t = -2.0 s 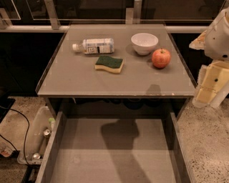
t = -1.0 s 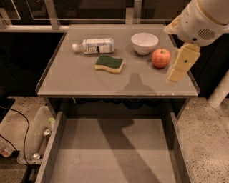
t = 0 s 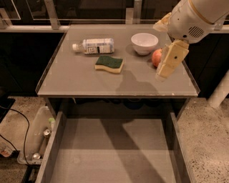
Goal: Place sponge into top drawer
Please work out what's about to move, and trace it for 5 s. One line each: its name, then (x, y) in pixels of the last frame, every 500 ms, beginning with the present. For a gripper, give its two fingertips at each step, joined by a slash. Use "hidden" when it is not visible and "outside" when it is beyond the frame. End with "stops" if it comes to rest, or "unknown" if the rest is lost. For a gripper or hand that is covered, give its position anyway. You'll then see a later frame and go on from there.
robot gripper with yellow fingers: (153, 27)/(159, 79) (138, 34)/(142, 82) (130, 40)/(131, 80) (127, 43)/(127, 80) (122, 45)/(121, 78) (120, 46)/(117, 76) (116, 48)/(113, 76) (114, 51)/(111, 75) (111, 57)/(109, 71) (111, 57)/(109, 70) (111, 56)/(110, 69)

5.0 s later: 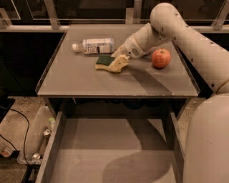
green and yellow sponge: (109, 64) (112, 68) (118, 78) (126, 91) (135, 107) (132, 120) (128, 126) (127, 128) (125, 131) stops
robot gripper with yellow fingers: (111, 56)/(110, 69) (113, 60)/(113, 74) (119, 69)/(119, 86) (127, 81)/(127, 101) (136, 97)/(134, 119) (135, 112)/(132, 132) (131, 119)/(127, 137) (130, 120)/(126, 138) (128, 124)/(124, 141) (128, 126)/(124, 142) (128, 127)/(124, 143)

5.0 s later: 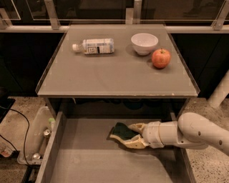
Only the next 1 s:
green and yellow sponge: (125, 133) (124, 135) (124, 139)
robot gripper with yellow fingers: (128, 127)/(124, 143) (127, 127)/(123, 146) (126, 127)/(123, 153)

